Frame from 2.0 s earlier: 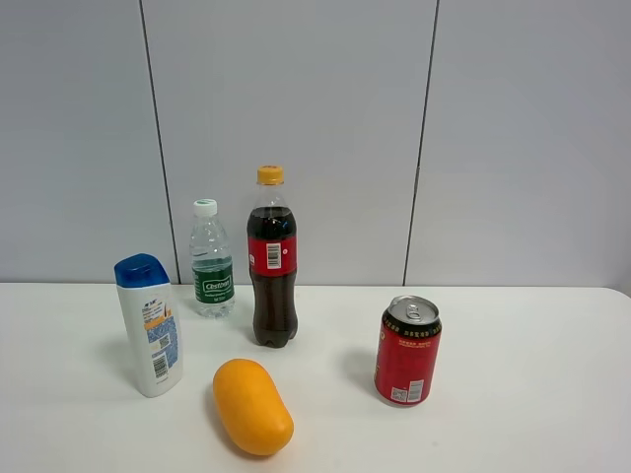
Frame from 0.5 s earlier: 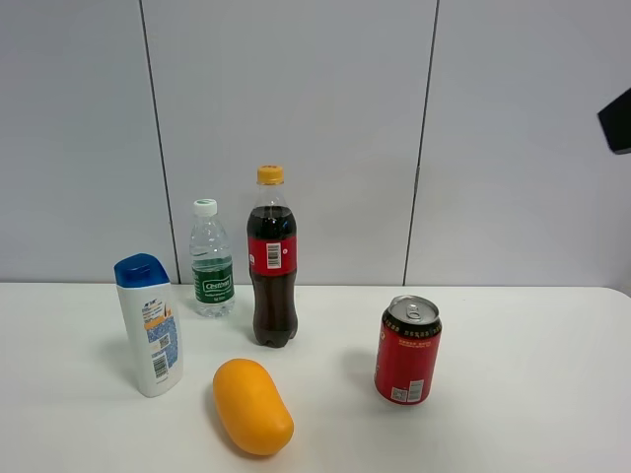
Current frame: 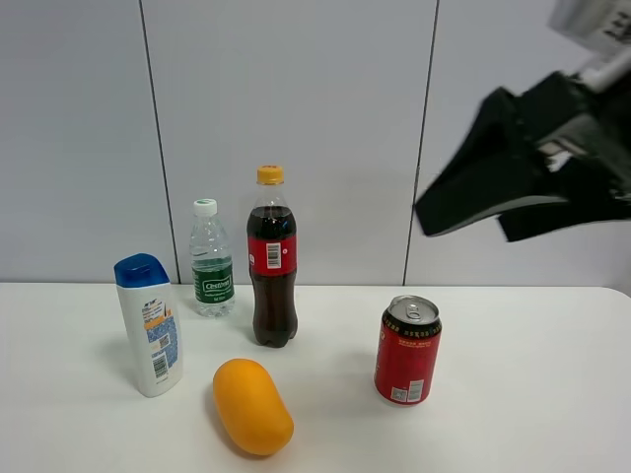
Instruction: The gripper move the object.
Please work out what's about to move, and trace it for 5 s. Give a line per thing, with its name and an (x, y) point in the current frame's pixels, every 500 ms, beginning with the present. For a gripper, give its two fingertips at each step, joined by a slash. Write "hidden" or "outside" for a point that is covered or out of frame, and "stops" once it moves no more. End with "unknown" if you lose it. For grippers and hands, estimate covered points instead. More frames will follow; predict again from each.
orange mango: (252, 407) (252, 407) (252, 407) (252, 407) (252, 407) (252, 407) (252, 407) (252, 407) (252, 407) (254, 404) (259, 395)
black robot gripper: (422, 219)/(505, 230) (220, 278)/(328, 261) (207, 362)/(318, 331) (204, 393)/(311, 368) (202, 397)/(303, 370) (196, 389)/(293, 362) (202, 405)/(296, 374) (200, 404)/(293, 373) (207, 412)/(298, 379) (219, 410)/(295, 383) (231, 400)/(290, 378)

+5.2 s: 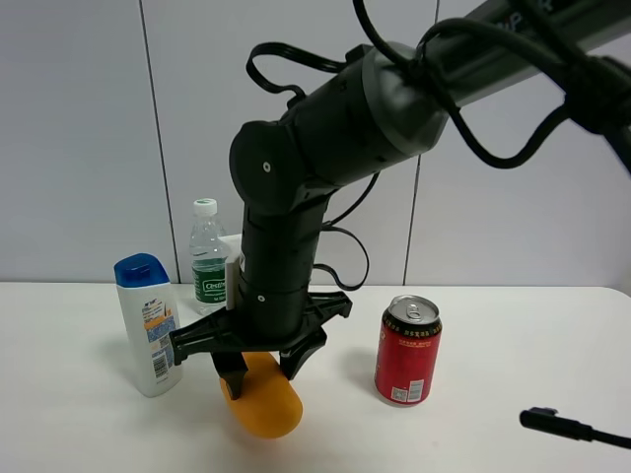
orange mango: (260, 392) (252, 364) (287, 303) (340, 224) (411, 213) (433, 238) (421, 265) (415, 279) (392, 299) (373, 310) (372, 311)
black robot gripper: (235, 397)/(288, 376) (220, 366)/(280, 344) (253, 300)/(315, 280) (308, 213)/(367, 200) (383, 201)/(434, 189) (410, 229)/(452, 218) (401, 258)/(439, 248) (397, 275)/(433, 265) (378, 292)/(412, 284) (362, 304)/(395, 295) (357, 306)/(398, 296)

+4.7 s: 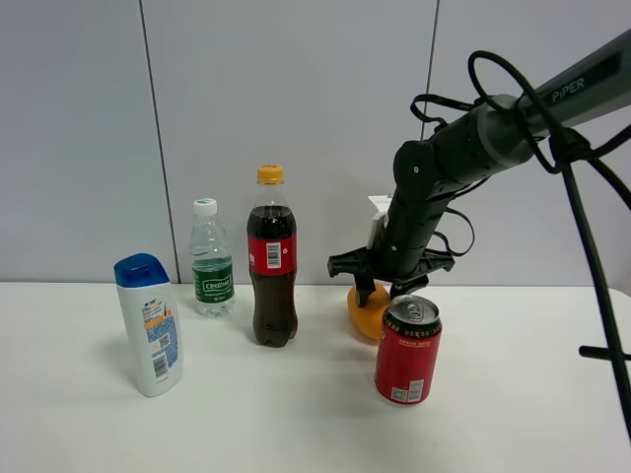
black robot gripper: (361, 305)/(393, 297) (354, 306)/(401, 296) (357, 274)/(417, 267) (389, 137)/(476, 139) outside outside outside outside outside outside outside

